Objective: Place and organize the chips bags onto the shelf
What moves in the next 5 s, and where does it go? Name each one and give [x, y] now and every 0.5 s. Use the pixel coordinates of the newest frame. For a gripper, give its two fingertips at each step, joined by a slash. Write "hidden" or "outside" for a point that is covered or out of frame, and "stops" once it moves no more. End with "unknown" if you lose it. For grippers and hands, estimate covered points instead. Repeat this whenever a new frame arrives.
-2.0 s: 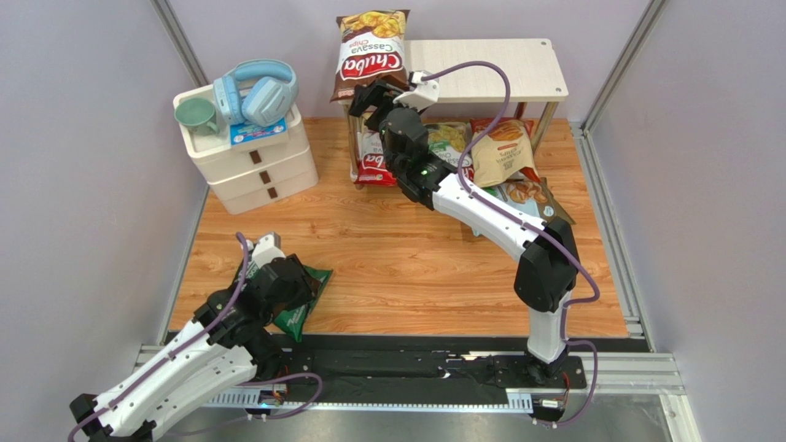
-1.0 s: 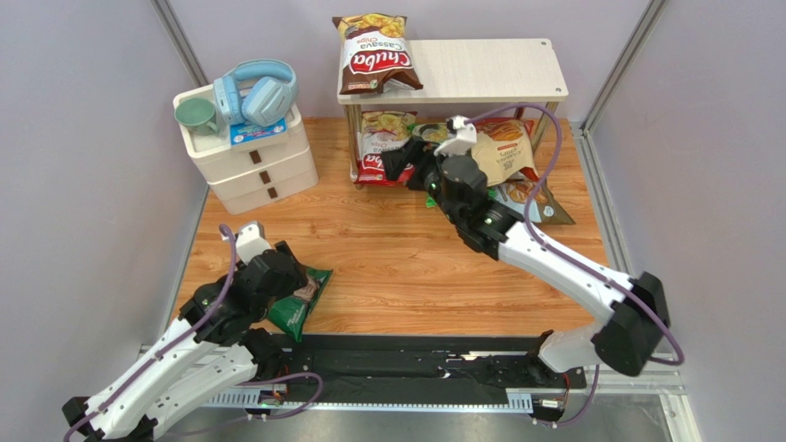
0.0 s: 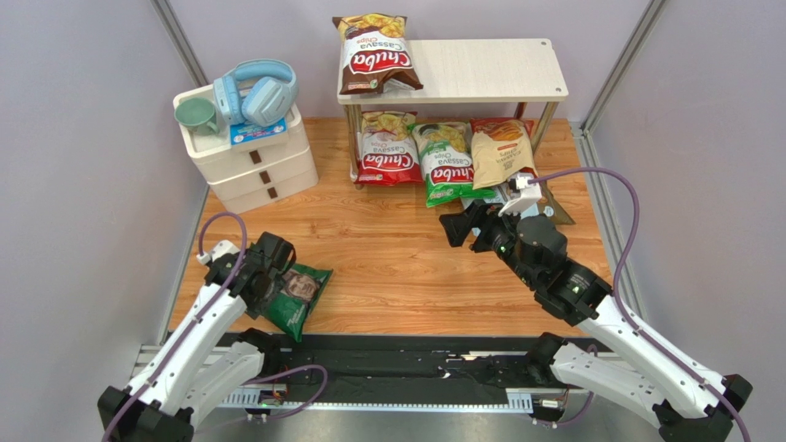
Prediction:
dark green chips bag with a face: [282, 292] [291, 279] [330, 255] [348, 249] [348, 249] [348, 249] [348, 249] [350, 250] [345, 261] stops
robot's left gripper: [255, 306]/[270, 289] [282, 286]/[294, 277] [323, 257]/[336, 251] [311, 221]/[334, 213] [312, 260]/[332, 253] [328, 283]/[344, 279] [311, 262]/[329, 258] [327, 262]/[340, 260] [330, 297]/[344, 294] [318, 305]/[341, 293] [323, 300]/[342, 286]
robot's right gripper: [442, 217]/[471, 215] [452, 216]/[482, 215] [455, 217]/[485, 217] [456, 222]/[486, 222] [451, 226]/[480, 226] stops

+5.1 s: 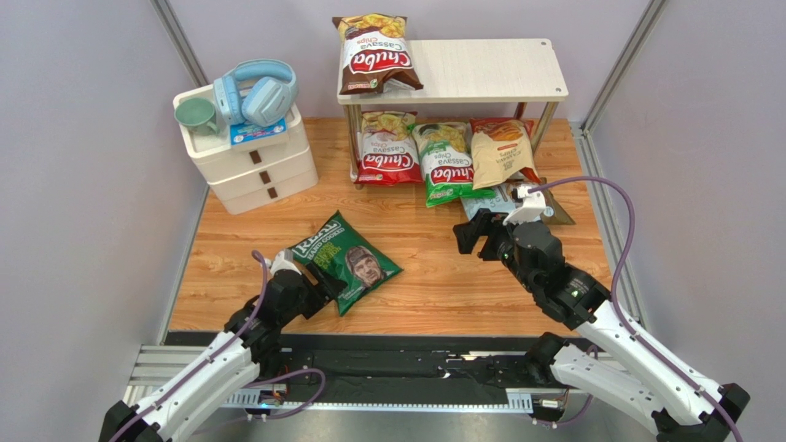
dark green chips bag with a face: [345, 262] [351, 254] [346, 255] [345, 254] [346, 252] [345, 254] [342, 257] [341, 260] [345, 264] [360, 256] [411, 191]
robot's left gripper: [327, 298]/[345, 284] [344, 288]/[351, 282] [340, 287]/[340, 287] [335, 283]/[335, 283] [338, 272]/[338, 272] [338, 277]/[338, 277] [337, 282]/[337, 282] [337, 285]/[337, 285] [338, 290]/[338, 290] [300, 277]/[312, 270] [299, 281]/[312, 273]
robot's right gripper: [455, 227]/[485, 228] [454, 228]/[484, 229] [447, 235]/[476, 235] [417, 281]/[442, 281] [385, 285]/[408, 290] [368, 276]/[388, 284] [364, 279]/[381, 294] [361, 275]/[372, 289] [362, 278]/[362, 278] [376, 263]/[376, 263] [411, 192]/[411, 192]

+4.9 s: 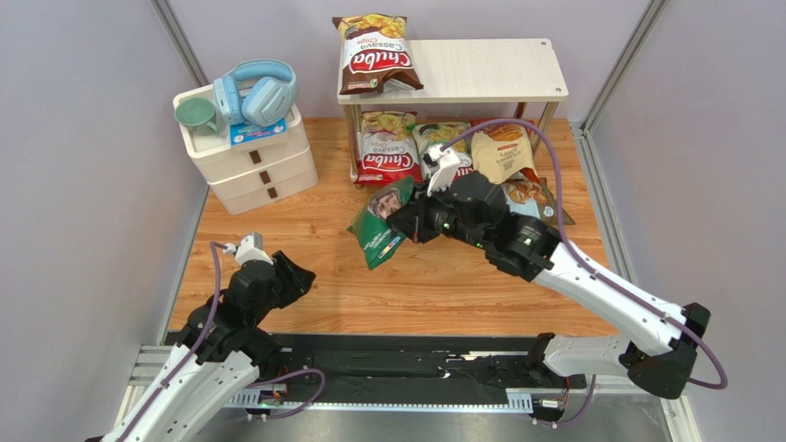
dark green chips bag with a face: [383, 222] [497, 95] [477, 51] [445, 41] [441, 55] stops
robot's left gripper: [299, 281]/[313, 273] [300, 282]/[312, 275] [302, 286]/[314, 280] [301, 287]/[313, 281] [301, 287]/[312, 281] [303, 286]/[314, 280] [303, 289]/[314, 283] [307, 287]/[318, 281] [356, 272]/[370, 270] [420, 268]/[432, 265] [450, 227]/[461, 224]
robot's right gripper: [392, 217]/[392, 217] [497, 95]/[497, 95] [492, 40]/[492, 40] [459, 35]/[459, 35] [455, 69]/[455, 69] [453, 80]/[454, 81] [442, 85]/[457, 89] [464, 103]/[488, 110] [519, 190]/[548, 200] [520, 206]/[549, 217] [519, 214]/[549, 224]

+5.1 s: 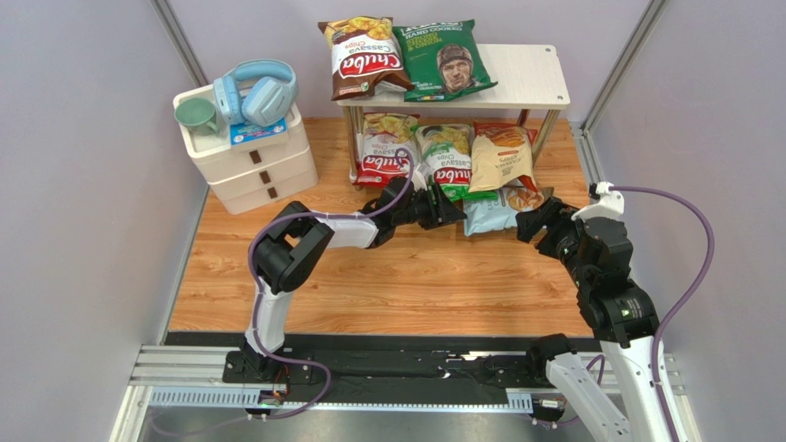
light blue cassava chips bag: [508, 209] [507, 209] [507, 214] [481, 240] [383, 242] [408, 259] [407, 260] [407, 260] [410, 259] [415, 260] [421, 261]
robot's left gripper: [456, 220]/[467, 216] [463, 231]/[475, 228] [477, 239]/[477, 239] [449, 266]/[449, 266] [370, 276]/[370, 276] [402, 290]/[419, 292] [345, 250]/[367, 247] [354, 277]/[373, 274] [361, 275]/[376, 271] [385, 273]/[394, 265] [393, 272]/[399, 263]
robot's right gripper: [519, 215]/[548, 225] [520, 220]/[550, 229] [521, 220]/[552, 230] [519, 222]/[550, 232] [492, 246]/[518, 252] [484, 243]/[508, 250] [482, 245]/[505, 251] [480, 244]/[503, 250] stops

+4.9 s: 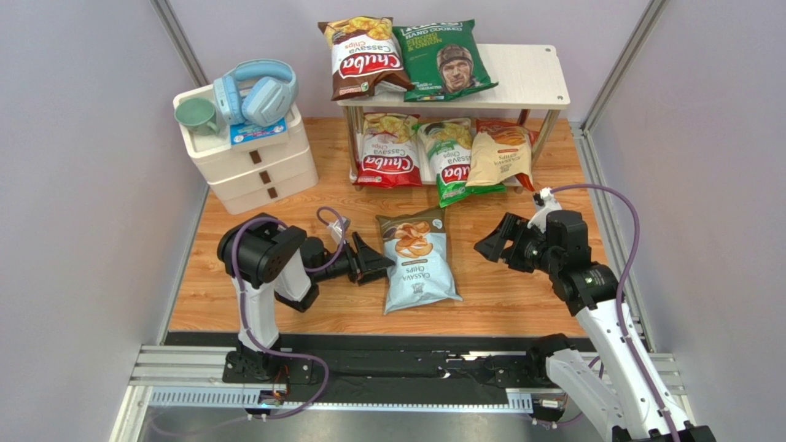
light blue cassava chips bag: [416, 260] [435, 262] [447, 260] [445, 260] [442, 261] [421, 262] [394, 249] [361, 234] [350, 221] [346, 223] [341, 221]
robot's left gripper: [389, 272]/[395, 262] [409, 278]/[417, 272] [422, 278]/[430, 274] [418, 281]/[430, 277] [430, 281]/[439, 279] [418, 280]/[418, 280] [394, 275]/[394, 275] [362, 253]/[362, 253] [352, 236]/[352, 236] [352, 239]/[352, 239] [348, 244]/[348, 244]
robot's right gripper: [476, 246]/[498, 253] [476, 246]/[498, 253] [470, 260]/[490, 265] [458, 271]/[476, 275] [453, 273]/[471, 277] [454, 267]/[479, 272] [458, 274]/[482, 278] [421, 274]/[444, 273] [385, 261]/[408, 257] [367, 242]/[389, 238] [367, 239]/[368, 239]

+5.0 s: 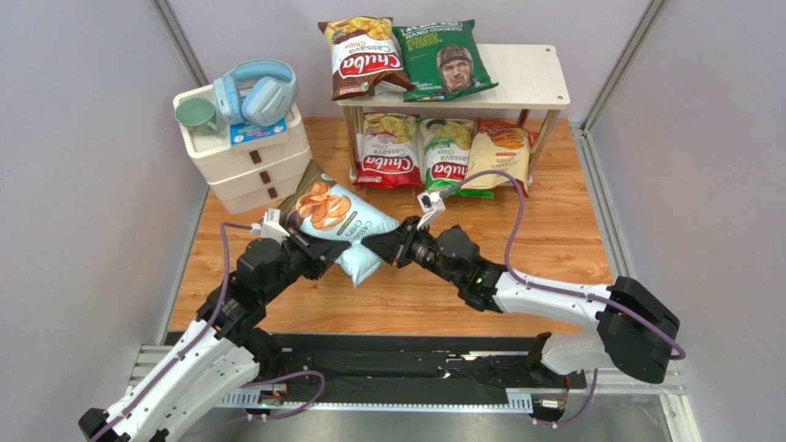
light blue cassava chips bag: [340, 221] [361, 218] [439, 134] [486, 64] [514, 33] [525, 28] [531, 35] [522, 45] [519, 50] stops
robot's left gripper: [348, 244]/[348, 244] [298, 258]/[306, 246] [281, 268]/[291, 255] [298, 267]/[308, 256] [304, 267]/[314, 257] [306, 267]/[316, 258] [308, 269]/[318, 260] [312, 268]/[321, 260] [312, 268]/[321, 260] [320, 263]/[332, 256] [336, 243]/[354, 240]
robot's right gripper: [367, 239]/[368, 239] [386, 244]/[387, 244] [471, 167]/[473, 166] [520, 40]/[522, 40] [533, 45]/[535, 46] [542, 45]/[544, 46] [545, 55]/[546, 56] [530, 65]/[536, 70] [519, 80]/[537, 94] [524, 149]/[546, 162] [502, 224]/[525, 234]

